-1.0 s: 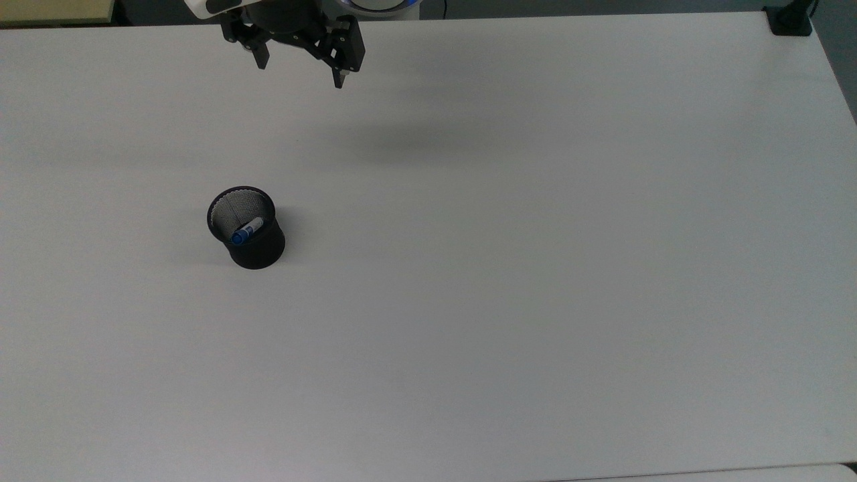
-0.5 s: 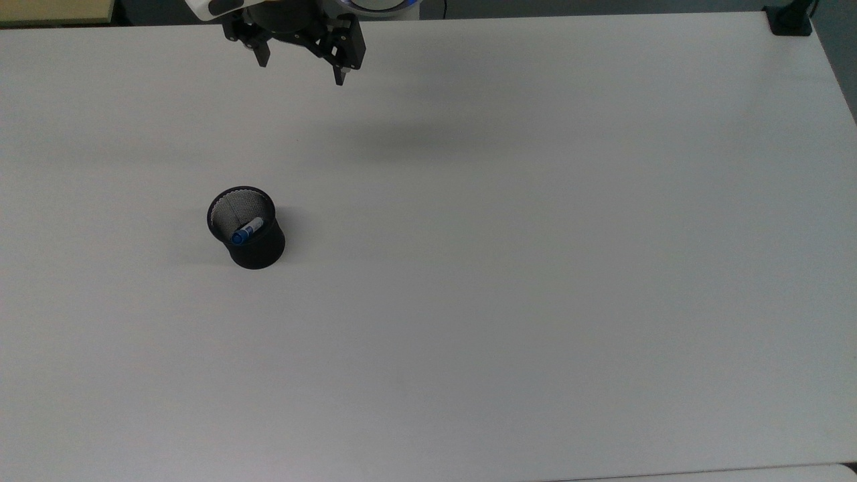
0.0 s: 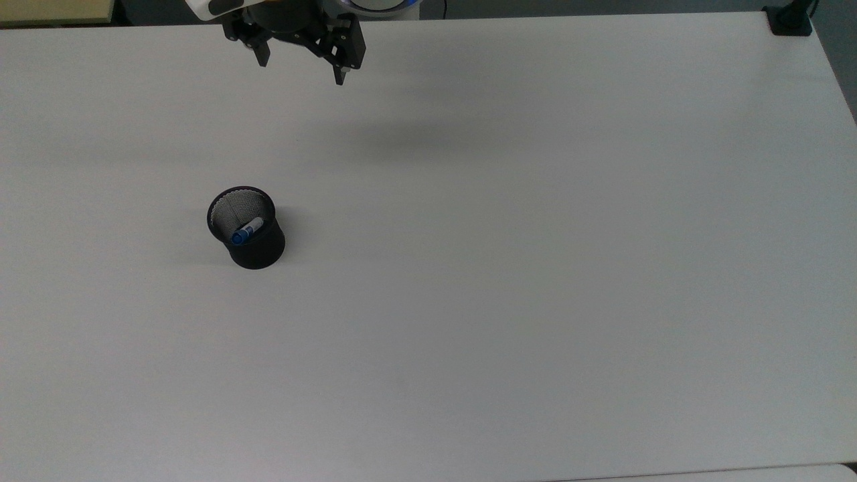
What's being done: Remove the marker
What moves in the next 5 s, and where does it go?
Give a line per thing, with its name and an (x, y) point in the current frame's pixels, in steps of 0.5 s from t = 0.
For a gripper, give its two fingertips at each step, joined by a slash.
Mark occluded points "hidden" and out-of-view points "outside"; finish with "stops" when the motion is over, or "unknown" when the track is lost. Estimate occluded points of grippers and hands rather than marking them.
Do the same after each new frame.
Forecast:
blue and white marker: (248, 230) (248, 230) (248, 230) (248, 230) (248, 230) (248, 230) (254, 231) (254, 232) (241, 225) (241, 178) (337, 145)
gripper: (268, 62)/(337, 77) (267, 62)/(336, 77) (254, 72)/(322, 89) (201, 144)/(267, 160) (205, 223)/(266, 238) (213, 232)/(264, 245) (231, 243)/(262, 249) (240, 246)/(252, 248) (223, 244)/(236, 247) (206, 189)/(221, 191) (332, 153)/(345, 153)

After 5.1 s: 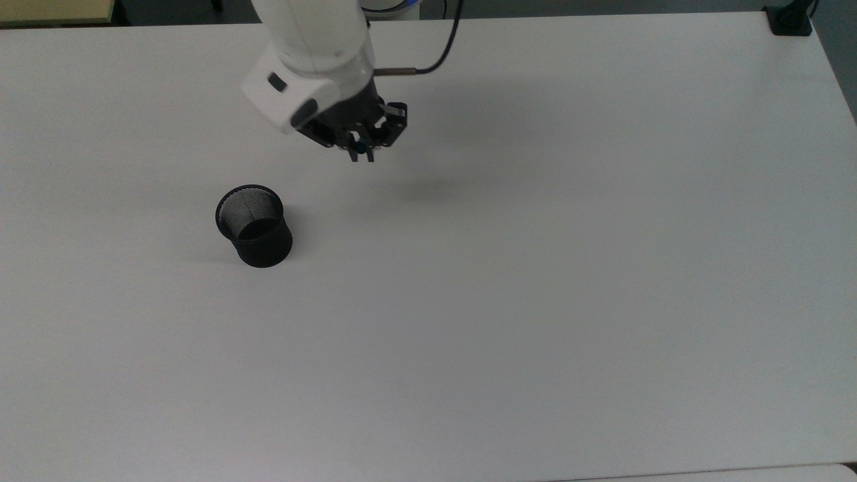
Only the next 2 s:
blue and white marker: (364, 139) hidden (400, 175) stops
gripper: (358, 156)/(371, 155) (403, 181)/(413, 180) (397, 183)/(418, 182) (377, 184)/(427, 180) (318, 133)/(386, 133)

